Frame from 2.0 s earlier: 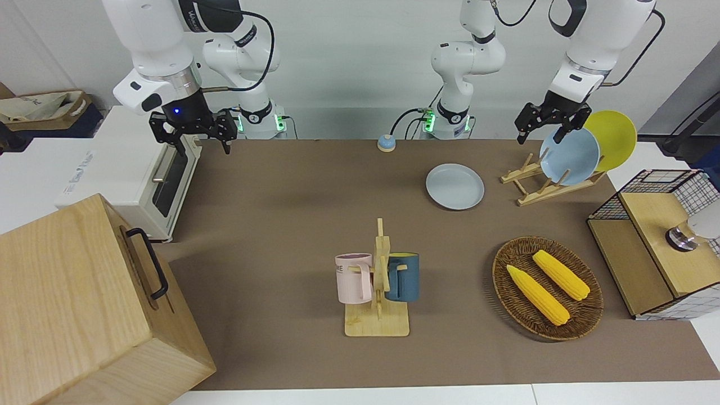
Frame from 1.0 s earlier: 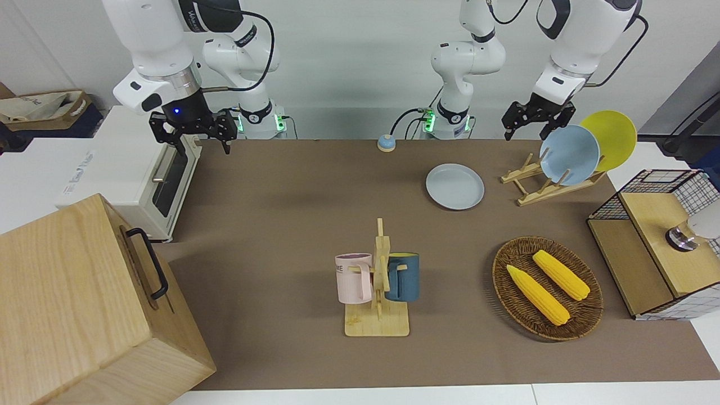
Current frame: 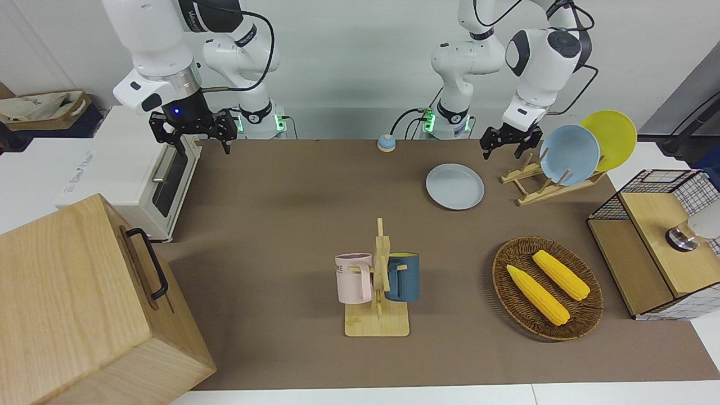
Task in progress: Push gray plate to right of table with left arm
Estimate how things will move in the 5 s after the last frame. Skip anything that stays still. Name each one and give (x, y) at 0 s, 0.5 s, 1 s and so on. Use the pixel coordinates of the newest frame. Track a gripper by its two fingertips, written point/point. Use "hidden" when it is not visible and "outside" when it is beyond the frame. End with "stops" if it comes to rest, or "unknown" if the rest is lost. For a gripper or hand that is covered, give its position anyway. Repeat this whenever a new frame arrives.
gray plate: (454, 187) (454, 187) (454, 187) (454, 187) (454, 187) (454, 187) (453, 187) (452, 187) (432, 188) (411, 190) (377, 192)
robot's left gripper: (486, 157)/(516, 156) (481, 165)/(510, 163) (477, 171)/(505, 169) (473, 177)/(500, 176) (467, 185)/(492, 184) (467, 185)/(492, 184) (471, 188)/(485, 187) (478, 188)/(478, 188) (471, 189)/(471, 189) (438, 188)/(438, 188) (401, 190)/(401, 189)

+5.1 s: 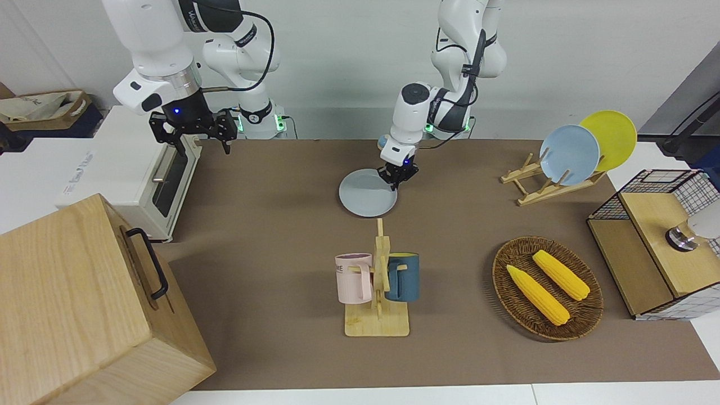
gray plate: (368, 192) (337, 194) (312, 197) (293, 201) (286, 201) stops
robot's left gripper: (393, 190)/(394, 190) (361, 189)/(362, 189) (336, 192)/(336, 192) (318, 195)/(318, 195) (311, 197)/(314, 196) (301, 198)/(323, 194) (305, 200)/(332, 195) (339, 209)/(367, 204) (376, 194)/(405, 190) (415, 184)/(446, 182) (461, 176)/(493, 176)

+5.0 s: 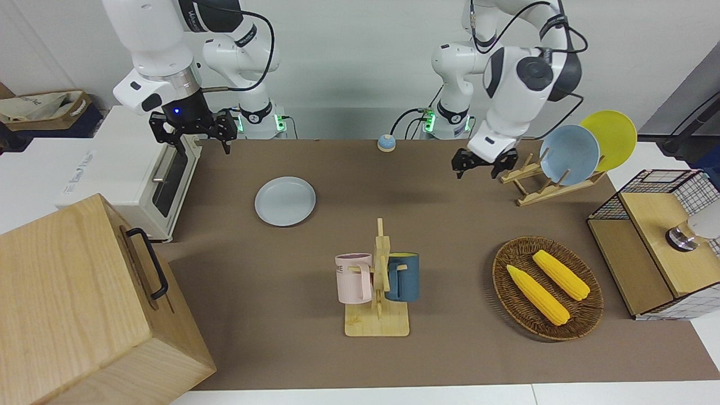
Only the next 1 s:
robot's left gripper: (461, 176)/(493, 176) (495, 156)/(528, 157) (511, 145)/(546, 145)

